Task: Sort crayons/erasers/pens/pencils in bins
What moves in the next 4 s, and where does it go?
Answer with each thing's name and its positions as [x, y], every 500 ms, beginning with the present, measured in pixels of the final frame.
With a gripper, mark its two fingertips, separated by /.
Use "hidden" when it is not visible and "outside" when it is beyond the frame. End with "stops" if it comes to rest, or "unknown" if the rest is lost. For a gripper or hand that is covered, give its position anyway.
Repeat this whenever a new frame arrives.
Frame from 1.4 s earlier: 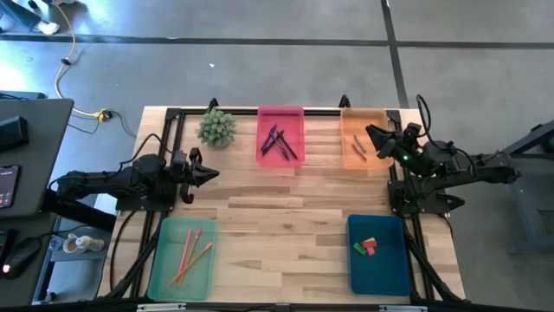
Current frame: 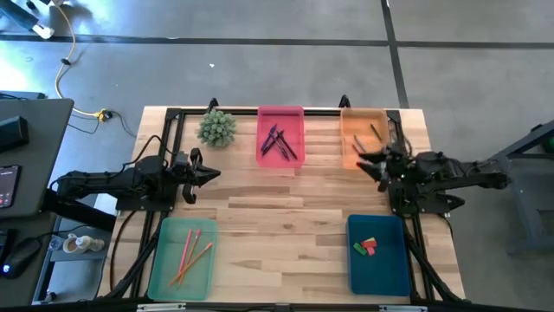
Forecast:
robot's right gripper: [356, 162]/[358, 154] [350, 175]/[352, 167] [349, 176]/[350, 168] [349, 170]/[352, 162] stops

